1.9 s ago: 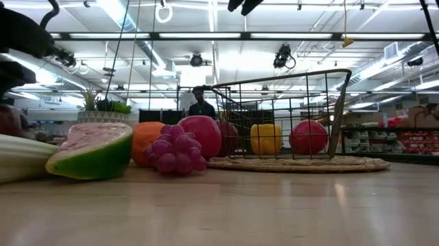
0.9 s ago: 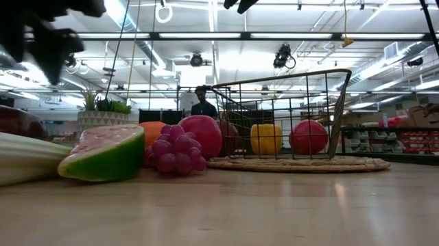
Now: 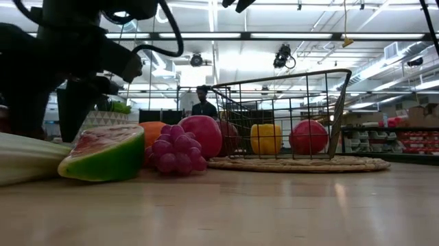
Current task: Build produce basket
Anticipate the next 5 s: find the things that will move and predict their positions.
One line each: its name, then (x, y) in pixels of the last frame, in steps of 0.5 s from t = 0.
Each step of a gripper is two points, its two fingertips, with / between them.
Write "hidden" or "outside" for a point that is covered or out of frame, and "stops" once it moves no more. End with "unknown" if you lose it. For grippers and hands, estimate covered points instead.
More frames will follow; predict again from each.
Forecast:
dark red apple: (7, 131) (6, 132) (6, 132) (5, 132) (5, 132) (9, 127) (31, 109) (62, 78) (107, 28) (148, 1) hidden
robot's left gripper: (67, 144)/(31, 144) (64, 144)/(38, 143) (43, 141)/(21, 140) (31, 139)/(13, 138) (17, 136)/(15, 136) (24, 124)/(24, 124) (57, 99)/(57, 99) (80, 55)/(80, 55) outside outside outside
robot's right gripper: (225, 6)/(238, 12) (224, 3)/(236, 9) (222, 2)/(234, 8) (221, 1)/(232, 7) (220, 0)/(232, 7) outside/(231, 6) outside/(232, 6) (240, 0)/(249, 4) (257, 15)/(263, 10) (272, 45)/(278, 43) outside/(244, 12)

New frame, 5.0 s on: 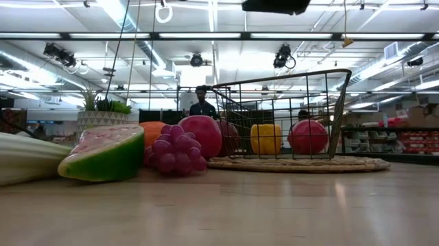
robot's right gripper: outside/(242, 10) outside outside outside outside outside outside outside outside stops

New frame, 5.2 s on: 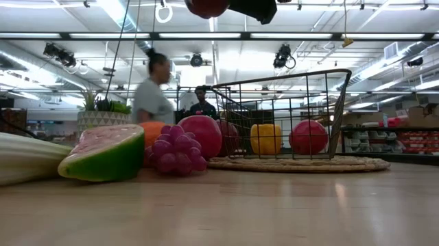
dark red apple: (208, 1) (216, 12) (225, 20) (236, 27) (240, 27) (235, 19) (223, 26) (221, 15) (212, 9) (202, 1) hidden
robot's left gripper: outside outside outside outside outside outside outside (154, 19)/(136, 5) (164, 23)/(150, 21) (156, 13)/(138, 8) (151, 8)/(133, 4)
robot's right gripper: outside/(214, 2) outside/(217, 12) (236, 25)/(236, 28) (246, 52)/(250, 26) (245, 49)/(250, 23) (234, 31)/(248, 19) (220, 28)/(236, 36) outside/(230, 31) outside/(218, 29) outside/(205, 8) outside

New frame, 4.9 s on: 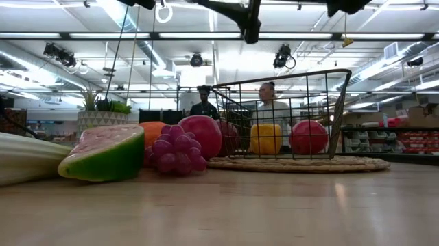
dark red apple: hidden hidden hidden hidden hidden hidden hidden hidden hidden (198, 0) (209, 64)
robot's left gripper: (152, 6)/(134, 2) (149, 10)/(131, 6) (148, 4)/outside (147, 5)/outside (146, 8)/(128, 3) (146, 8)/(128, 3) (146, 8)/(128, 3) (146, 8)/(128, 3) (149, 5)/outside outside outside
robot's right gripper: outside/(197, 1) outside outside outside outside outside outside outside outside outside (210, 59)/(212, 73)

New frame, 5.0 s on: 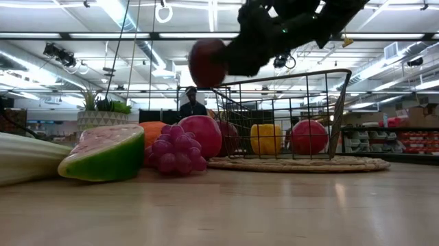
dark red apple: (209, 64) (209, 59) (219, 57) (231, 39) (280, 84) (291, 117) (295, 127) (293, 136) (279, 138) stops
robot's left gripper: outside outside outside outside outside outside outside outside outside outside (85, 31)/(62, 18)
robot's right gripper: (210, 59)/(212, 73) (214, 50)/(213, 73) (222, 49)/(226, 72) (227, 23)/(235, 46) (276, 74)/(288, 83) (293, 115)/(301, 120) (295, 122)/(302, 128) (291, 121)/(302, 128) (283, 90)/(295, 100) (238, 32)/(251, 42) (196, 26)/(219, 51)

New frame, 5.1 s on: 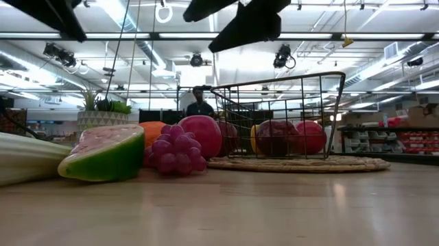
watermelon slice: (104, 153) (104, 153) (104, 153) (104, 153) (104, 153) (106, 154) (106, 148) (114, 151) (123, 156) (130, 156) (128, 161)
purple grapes: (175, 150) (175, 150) (175, 150) (175, 150) (175, 150) (175, 150) (175, 150) (176, 150) (178, 150) (183, 150) (185, 150)
robot's left gripper: (84, 42)/(60, 29) (111, 84)/(99, 84) (116, 111)/(85, 127) (137, 90)/(81, 109) (139, 112)/(88, 133) (136, 123)/(71, 147) (135, 136)/(71, 162) (138, 135)/(79, 160) (133, 136)/(87, 157) (145, 129)/(98, 155) (119, 128)/(74, 153)
robot's right gripper: (187, 22)/(211, 51) outside/(208, 27) outside/(212, 24) outside/(212, 25) outside/(214, 27) outside/(214, 28) outside/(214, 29) outside/(214, 29) outside/(215, 29) outside/(215, 29) (148, 53)/(178, 70)

